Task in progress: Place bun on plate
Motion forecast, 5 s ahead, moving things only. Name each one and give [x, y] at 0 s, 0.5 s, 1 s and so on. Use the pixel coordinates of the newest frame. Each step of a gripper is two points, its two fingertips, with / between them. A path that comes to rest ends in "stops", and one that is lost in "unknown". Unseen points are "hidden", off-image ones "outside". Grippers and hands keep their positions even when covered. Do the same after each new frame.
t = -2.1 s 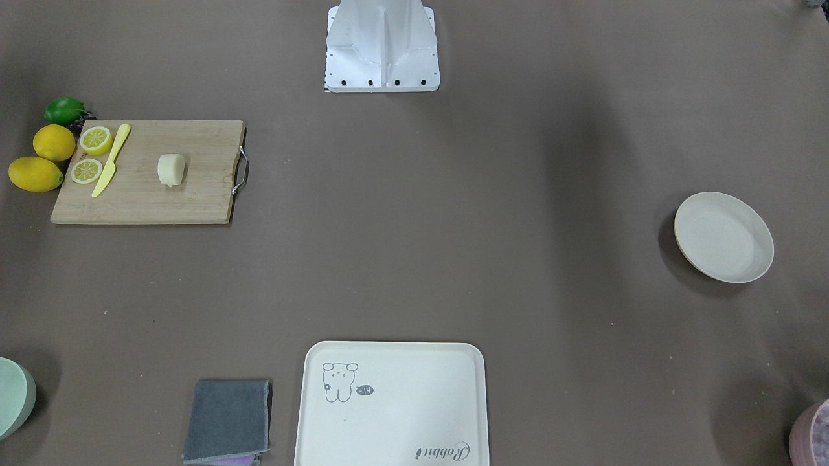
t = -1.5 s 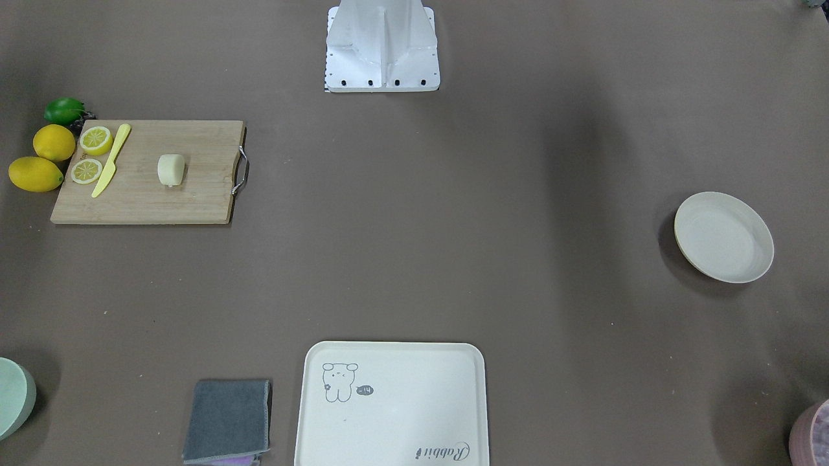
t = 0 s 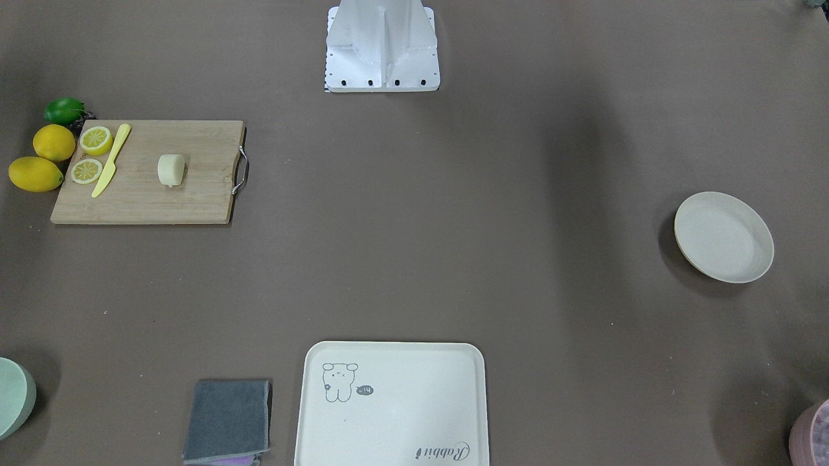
robot's left gripper: outside outside outside outside outside outside outside outside outside/[813, 231] [815, 250]/[773, 243] [790, 249]/[751, 242]

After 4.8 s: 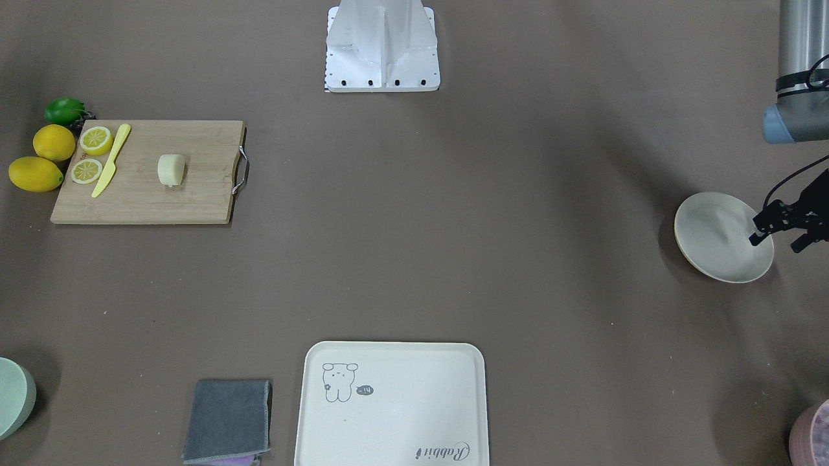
round cream plate: [724, 237] [724, 239] [723, 241] [674, 243] [580, 245] [486, 247] [429, 232] [384, 213] [377, 210] stops
robot's left gripper: [796, 250]/[756, 243] [777, 248]/[753, 244] [758, 244]/[755, 243] [780, 248]/[778, 248] [730, 253]/[728, 253] [567, 250]/[565, 250] [465, 229]/[463, 229] [428, 207]/[426, 207] [428, 197]/[421, 197] [448, 185]/[414, 185] [466, 196]/[425, 196]
robot's right gripper: outside outside outside outside outside outside [46, 186]/outside [98, 190]/[48, 191] [109, 187]/[60, 188] [128, 184]/[80, 184] [163, 181]/[117, 181]

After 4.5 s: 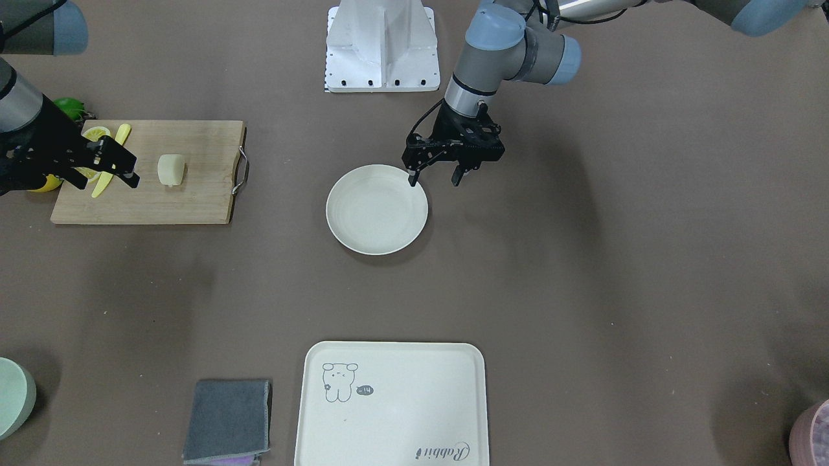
pale steamed bun: [171, 170] [171, 170] [171, 170] [173, 170] [177, 172] [185, 174] [276, 176] [317, 186] [354, 197] [375, 203] [377, 202]
robot's left gripper: [450, 184]/[413, 185] [468, 198]/[427, 198] [489, 217]/[445, 214] [500, 224]/[455, 222] [503, 225]/[457, 223] [520, 231]/[474, 228] [567, 237]/[521, 233] [620, 242]/[573, 240] [650, 244]/[602, 244] stops
robot's right gripper: [131, 184]/[83, 184] [164, 180]/[118, 181] [184, 171]/[140, 172] [189, 170]/[147, 170] [180, 174]/[167, 174] [203, 183]/[196, 183] [278, 179]/[274, 179] [345, 192]/[340, 192] [370, 209]/[366, 210] [380, 208]/[364, 208] [393, 201]/[349, 201]

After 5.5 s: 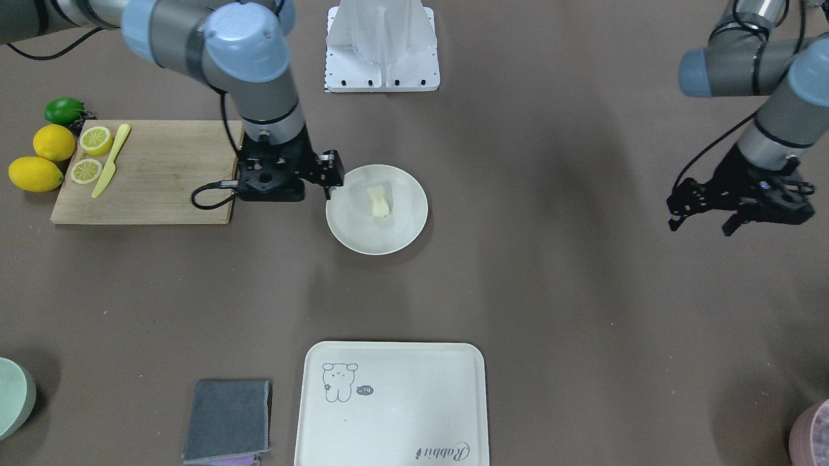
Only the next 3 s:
robot's left gripper: [704, 236]/[655, 232] outside/[807, 211] outside outside stops
robot's right gripper: [335, 200]/[284, 199] [172, 204]/[113, 207] outside outside outside outside outside

